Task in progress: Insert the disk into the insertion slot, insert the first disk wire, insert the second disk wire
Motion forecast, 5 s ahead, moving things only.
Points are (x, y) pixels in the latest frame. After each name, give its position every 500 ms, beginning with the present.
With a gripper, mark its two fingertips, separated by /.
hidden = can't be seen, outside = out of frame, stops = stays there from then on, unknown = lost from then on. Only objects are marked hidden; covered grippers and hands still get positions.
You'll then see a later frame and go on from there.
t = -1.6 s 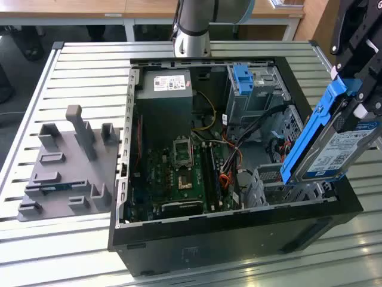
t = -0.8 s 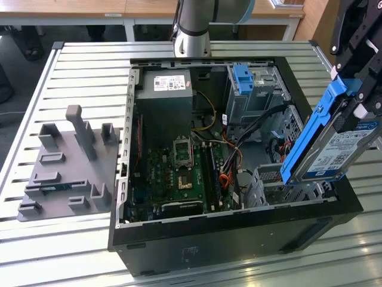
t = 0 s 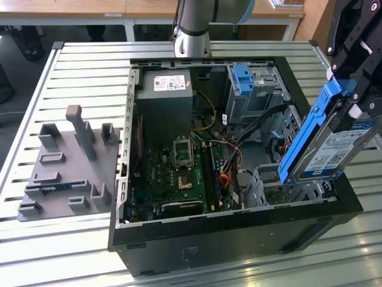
hard disk in blue caddy: (335, 132) (332, 132) (329, 132) (326, 133) (323, 133) (321, 133) (318, 133) (314, 133) (313, 134) (312, 135) (310, 136)
gripper: (327, 103)/(340, 119) (323, 102)/(335, 118) (318, 103)/(331, 119) (315, 105)/(326, 121) (312, 106)/(323, 122) (308, 106)/(319, 122) (304, 108)/(315, 123) (301, 109)/(311, 124) (299, 110)/(309, 126) (297, 111)/(307, 127) (296, 113)/(306, 128)

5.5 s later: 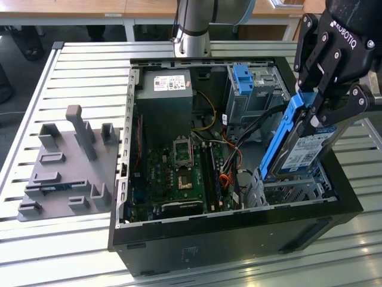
hard disk in blue caddy: (309, 137) (307, 138) (306, 139) (306, 139) (305, 140) (305, 140) (305, 140) (304, 140) (304, 140) (303, 142) (302, 144)
gripper: (295, 113)/(305, 129) (293, 114)/(303, 130) (293, 116)/(302, 131) (292, 117)/(301, 132) (291, 118)/(301, 133) (291, 118)/(300, 133) (291, 117)/(300, 132) (290, 117)/(299, 132) (290, 117)/(298, 133) (289, 119)/(297, 134) (287, 121)/(296, 136)

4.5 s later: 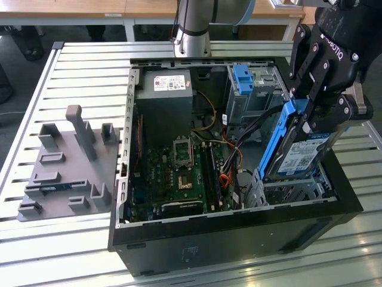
hard disk in blue caddy: (303, 142) (302, 144) (301, 146) (300, 147) (299, 149) (298, 150) (297, 152) (296, 153) (295, 154) (294, 156) (293, 157)
gripper: (289, 119)/(297, 134) (287, 121)/(296, 136) (286, 124)/(294, 139) (285, 126)/(293, 140) (284, 127)/(292, 142) (283, 129)/(291, 144) (283, 131)/(291, 146) (282, 133)/(290, 147) (281, 134)/(289, 149) (280, 136)/(288, 151) (280, 138)/(287, 152)

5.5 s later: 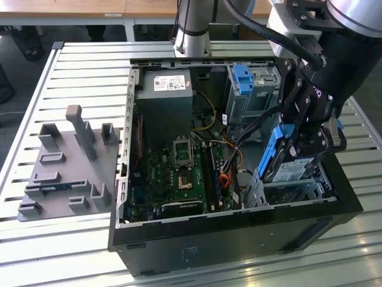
hard disk in blue caddy: (292, 158) (292, 160) (291, 161) (290, 163) (289, 164) (281, 180) (276, 189) stops
gripper: (279, 139)/(287, 154) (279, 141)/(286, 155) (278, 142)/(285, 157) (277, 144)/(285, 158) (277, 145)/(284, 160) (276, 147)/(284, 161) (274, 144)/(285, 165) (274, 146)/(284, 167) (276, 155)/(280, 164) (277, 161)/(278, 161) (277, 161)/(278, 162)

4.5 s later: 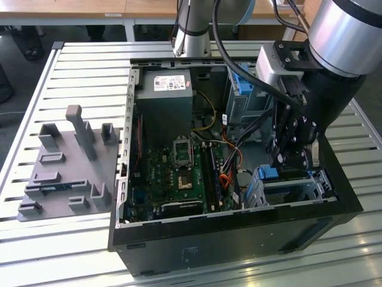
gripper: (277, 161)/(278, 161) (277, 161)/(278, 162) (278, 162)/(279, 162) (280, 161)/(280, 162) (283, 160)/(284, 161) (287, 159)/(288, 160) (290, 158)/(290, 158) (292, 154)/(292, 154) (297, 152)/(298, 152) (304, 149)/(304, 149) (304, 148)/(304, 149)

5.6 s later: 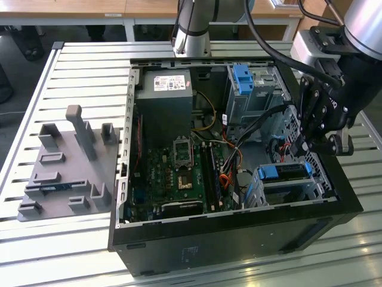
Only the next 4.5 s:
gripper: (303, 147)/(303, 147) (302, 146)/(303, 146) (301, 144)/(303, 146) (301, 139)/(304, 146) stops

